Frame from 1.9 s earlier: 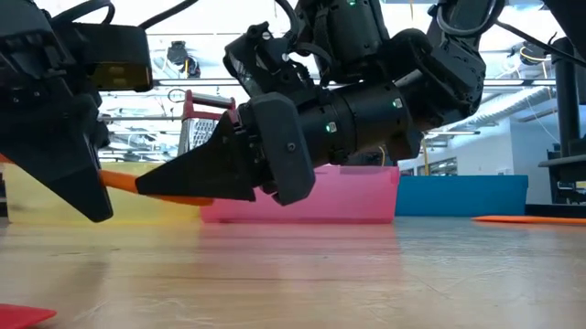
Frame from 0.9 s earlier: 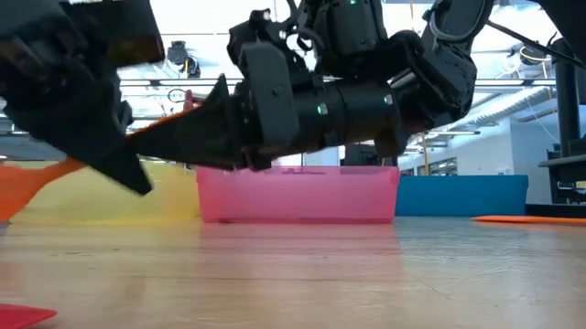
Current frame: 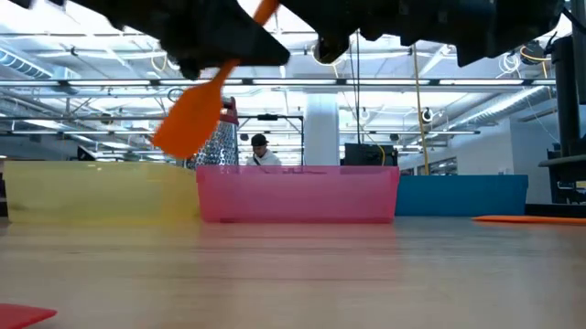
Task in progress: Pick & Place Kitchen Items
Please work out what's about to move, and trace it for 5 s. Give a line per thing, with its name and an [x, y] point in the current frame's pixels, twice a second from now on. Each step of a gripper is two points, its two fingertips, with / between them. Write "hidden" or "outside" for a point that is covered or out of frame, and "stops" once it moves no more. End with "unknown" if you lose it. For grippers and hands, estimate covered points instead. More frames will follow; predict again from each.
orange spatula: [222, 77] [234, 80] [233, 80] [242, 85] [240, 93] [247, 108] [267, 132] [346, 101] [395, 86] [431, 126] [450, 160]
pink plastic bin: [298, 195] [298, 195] [298, 195] [298, 195] [298, 195] [298, 195] [298, 195] [298, 195] [311, 195] stops
robot's left gripper: [289, 57]/[289, 57] [293, 64]/[293, 64] [295, 63]/[295, 63] [302, 72]/[302, 72] [302, 72]/[302, 72] [295, 93]/[296, 92] [291, 99]/[298, 90] [283, 111]/[290, 104] stops
robot's right gripper: outside [295, 7]/[288, 27] [286, 5]/[284, 24] outside outside [286, 19]/[285, 22] [293, 46]/[292, 49] [363, 22]/[362, 24] [405, 38]/[406, 38] [422, 80]/[423, 79] [442, 139]/[443, 138]

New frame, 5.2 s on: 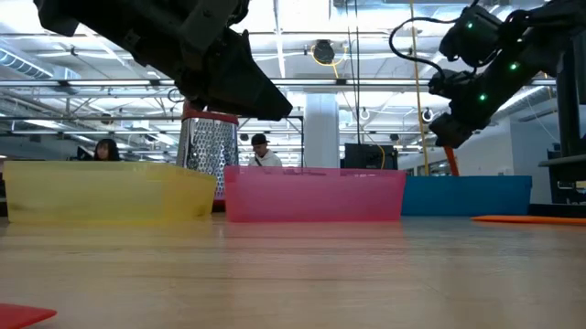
orange spatula: [454, 170] [447, 176] [440, 182] hidden hidden hidden hidden hidden hidden hidden hidden
red spatula: [20, 316] [20, 316] [20, 316] [20, 316] [20, 316] [20, 316] [20, 316] [20, 315] [20, 312] [20, 314] [26, 305]
robot's left gripper: [284, 115]/[291, 109] [288, 121]/[296, 117] [285, 126]/[293, 122] [285, 127]/[293, 122] [285, 127]/[293, 122] [286, 128]/[294, 121] [264, 131]/[258, 119] outside outside outside outside
robot's right gripper: [445, 146]/[447, 145] [430, 151]/[433, 149] [412, 165]/[418, 161] [397, 160]/[405, 158] [388, 157]/[396, 158] [379, 141]/[384, 141] [379, 108]/[379, 114] [382, 101]/[383, 107] [382, 100]/[383, 107] [383, 98]/[384, 106] [397, 83]/[392, 93]

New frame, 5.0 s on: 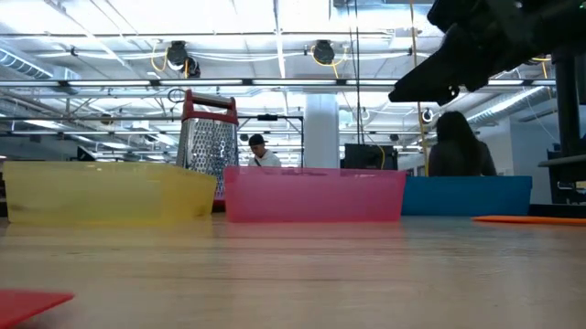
red spatula: [26, 305] [30, 304] [31, 303] [31, 303] [38, 295] [92, 273] [172, 245] [252, 217] [267, 205] [274, 198] [278, 196]
robot's left gripper: outside outside outside outside outside outside [162, 237]/[157, 241] [237, 214]/[237, 216] [255, 203]/[257, 206] [263, 192]/[265, 195] [263, 193]/[265, 196]
robot's right gripper: [397, 83]/[392, 93] [390, 28]/[378, 53] [375, 26]/[357, 54] [374, 21]/[357, 49] [367, 5]/[351, 35] [368, 17]/[352, 45] [380, 82]/[363, 100] [383, 174]/[385, 194] [373, 166]/[376, 189] [368, 161]/[371, 183] [360, 169]/[361, 176]

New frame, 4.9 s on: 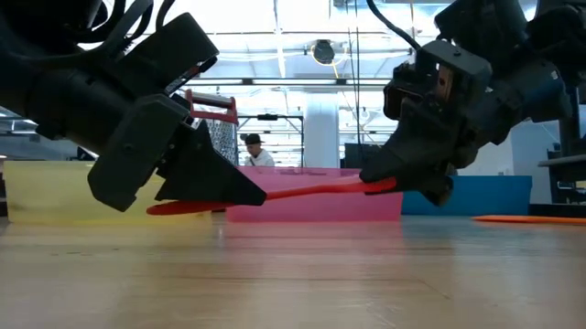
red spatula: [277, 195] [282, 203] [299, 187] [342, 136] [396, 107] [422, 134] [437, 161] [429, 180] [438, 184] hidden hidden
blue plastic bin: [460, 196] [460, 196] [460, 196] [460, 196] [460, 196] [460, 196] [457, 196] [451, 196] stops
robot's left gripper: [263, 192]/[265, 195] [272, 201]/[275, 202] [280, 171]/[283, 170] [283, 74]/[286, 69] stops
robot's right gripper: [359, 168]/[361, 178] [362, 172]/[362, 174] [383, 146]/[382, 148] [410, 103]/[409, 104] [444, 90]/[444, 91] [468, 121]/[468, 121] [479, 150]/[480, 150] [453, 164]/[455, 165] [463, 162]/[469, 162] [455, 161]/[465, 160] [436, 163]/[446, 166]

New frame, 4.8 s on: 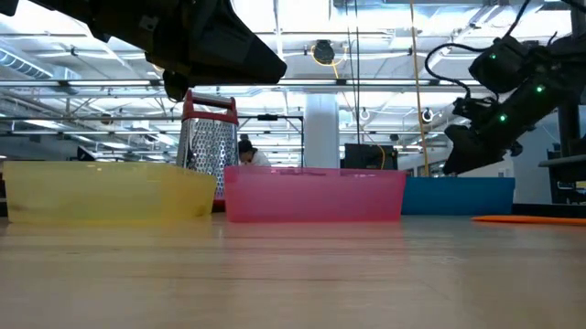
robot's left gripper: [282, 74]/[286, 68] [282, 74]/[286, 68] [282, 74]/[286, 68] [282, 74]/[286, 68] [282, 74]/[286, 68] [284, 75]/[288, 69] [296, 100]/[300, 96] [304, 112]/[309, 108] [308, 119]/[312, 115] [309, 119]/[313, 115] [308, 123]/[313, 120]
robot's right gripper: [448, 171]/[460, 171] [421, 148]/[427, 152] [417, 124]/[415, 133] [441, 52]/[427, 70] [450, 51]/[434, 70] [452, 62]/[437, 80] [453, 65]/[438, 84] [465, 103]/[451, 117] [496, 100]/[480, 114] outside outside

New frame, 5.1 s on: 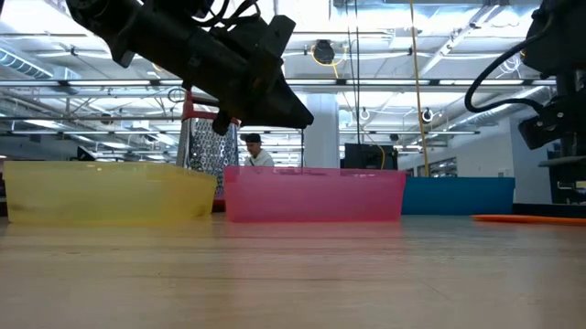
orange utensil: [537, 219] [537, 219] [536, 219] [534, 220] [534, 220] [534, 220] [521, 220] [515, 220] [511, 220] stops
robot's left gripper: [308, 123]/[313, 120] [312, 123]/[316, 119] [314, 122]/[318, 118] [314, 122]/[318, 118] [314, 123]/[318, 118] [314, 122]/[318, 117] [315, 120]/[319, 115] [316, 117]/[321, 112] [337, 70]/[340, 63] stops
robot's right gripper: outside outside outside outside [550, 201]/[547, 200] [572, 244]/[569, 240] [516, 223]/[516, 223] [509, 211]/[509, 211] [487, 178]/[483, 178] [534, 200]/[525, 201] [544, 218]/[536, 218]

